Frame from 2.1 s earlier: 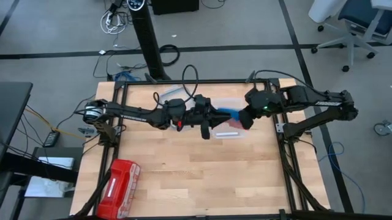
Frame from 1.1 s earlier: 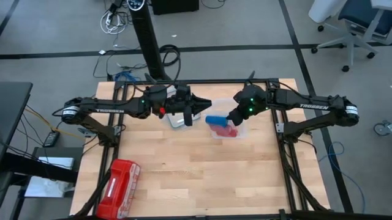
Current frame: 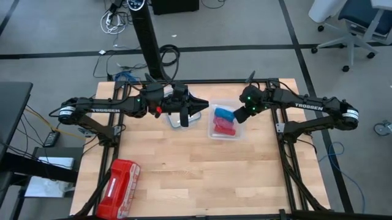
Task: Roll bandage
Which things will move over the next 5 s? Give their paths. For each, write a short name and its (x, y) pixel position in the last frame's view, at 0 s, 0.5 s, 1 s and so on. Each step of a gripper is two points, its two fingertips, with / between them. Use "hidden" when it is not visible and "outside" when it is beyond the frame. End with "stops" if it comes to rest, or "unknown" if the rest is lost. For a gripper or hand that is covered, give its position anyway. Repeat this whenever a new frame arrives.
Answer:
robot's left gripper: (208, 103)/(209, 105) (208, 103)/(209, 105) (208, 104)/(208, 106) (208, 104)/(208, 106) (208, 105)/(208, 108) (207, 105)/(208, 108) (185, 99)/(186, 102) (173, 107)/(174, 110) (186, 106)/(188, 108) (185, 97)/(186, 98) (179, 103)/(180, 104)
robot's right gripper: (239, 114)/(239, 113) (242, 111)/(246, 108) (231, 120)/(233, 116) (227, 127)/(229, 124) (231, 119)/(233, 116) (232, 114)/(234, 112) (215, 116)/(217, 114) (200, 105)/(201, 103) (199, 98)/(200, 96) (195, 100)/(195, 98) (187, 86)/(189, 84)

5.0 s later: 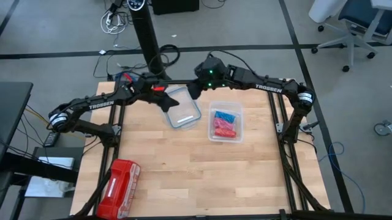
clear lid with blue rim: (180, 108) (180, 108) (180, 108) (181, 108) (183, 114) (184, 131) (182, 143) stops
robot's left gripper: (179, 103)/(180, 104) (179, 118)/(180, 119) (176, 131)/(177, 134) (179, 135)/(180, 138) (177, 122)/(178, 125) (179, 151)/(179, 153) (182, 131)/(182, 133) (180, 131)/(181, 133) (169, 134)/(171, 135) (165, 127)/(166, 128) (162, 124)/(164, 124)
robot's right gripper: (187, 86)/(189, 84) (184, 98)/(186, 97) (181, 108)/(183, 107) (179, 114)/(180, 114) (179, 135)/(180, 133) (192, 144)/(192, 143) (211, 147)/(211, 146) (210, 163)/(211, 162) (202, 155)/(202, 153) (199, 151)/(200, 149) (193, 152)/(194, 150)

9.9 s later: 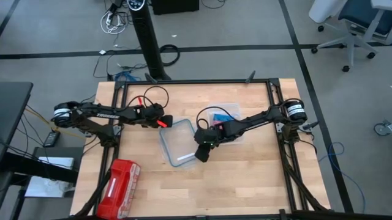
blue bandage roll: (224, 119) (224, 119) (224, 119) (232, 126) (241, 133) stops
clear plastic container: (225, 123) (225, 123) (225, 123) (232, 129) (240, 135) stops
clear lid with blue rim: (182, 143) (183, 144) (184, 144) (184, 145) (184, 147) (184, 148) (184, 149) stops
pink bandage roll: (223, 126) (223, 126) (223, 126) hidden hidden hidden hidden (235, 139) stops
red bandage roll: hidden hidden (225, 134) (229, 141) (233, 147) stops
robot's left gripper: (165, 124)/(168, 124) (170, 125)/(174, 125) (170, 126)/(174, 126) (170, 127)/(174, 127) (171, 128)/(174, 128) (170, 131)/(174, 131) (169, 133)/(173, 133) (169, 129)/(172, 130) (163, 129)/(166, 130) (166, 128)/(170, 128) (167, 131)/(171, 131)
robot's right gripper: (198, 150)/(200, 146) (199, 152)/(201, 148) (203, 161)/(205, 156) (210, 160)/(213, 156) (210, 160)/(211, 156) (205, 163)/(206, 160) (201, 158)/(202, 155) (201, 156)/(201, 153) (200, 155)/(201, 152) (200, 152)/(201, 149) (201, 156)/(201, 153)

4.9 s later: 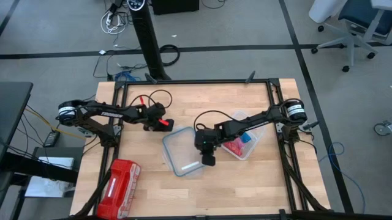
clear lid with blue rim: (186, 152) (186, 153) (186, 152) (187, 150) (188, 149) (192, 149) (197, 151) (198, 153) (198, 154) (197, 158) (196, 161)
robot's left gripper: (167, 131)/(170, 131) (169, 131)/(172, 131) (170, 131)/(174, 131) (174, 130)/(177, 131) (176, 128)/(176, 128) (181, 129)/(181, 129) (185, 129)/(185, 129) (185, 130)/(185, 130) (186, 130)/(186, 130) (187, 130)/(187, 130) (188, 128)/(188, 128)
robot's right gripper: (200, 154)/(200, 151) (207, 167)/(207, 163) (207, 168)/(206, 165) (206, 166)/(205, 163) (203, 161)/(203, 158) (206, 155)/(207, 153) (204, 144)/(205, 142) (201, 130)/(204, 125) (200, 127)/(202, 123) (198, 130)/(198, 124) (198, 133)/(197, 130)

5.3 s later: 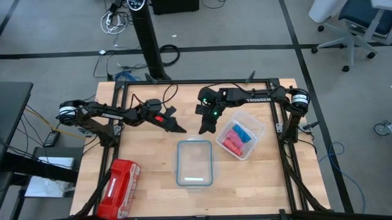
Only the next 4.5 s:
robot's left gripper: (187, 132)/(187, 132) (185, 152)/(185, 152) (189, 145)/(189, 145) (184, 158)/(184, 158) (174, 172)/(174, 172) (176, 179)/(176, 179) (175, 178)/(175, 178) (176, 175)/(176, 175) stops
robot's right gripper: (199, 134)/(199, 134) (198, 142)/(199, 138) (199, 140)/(200, 137) (198, 142)/(200, 140) (199, 139)/(202, 136) (202, 138)/(204, 134) (199, 143)/(200, 140) (192, 140)/(194, 136) (186, 138)/(187, 135) (185, 140)/(185, 137)

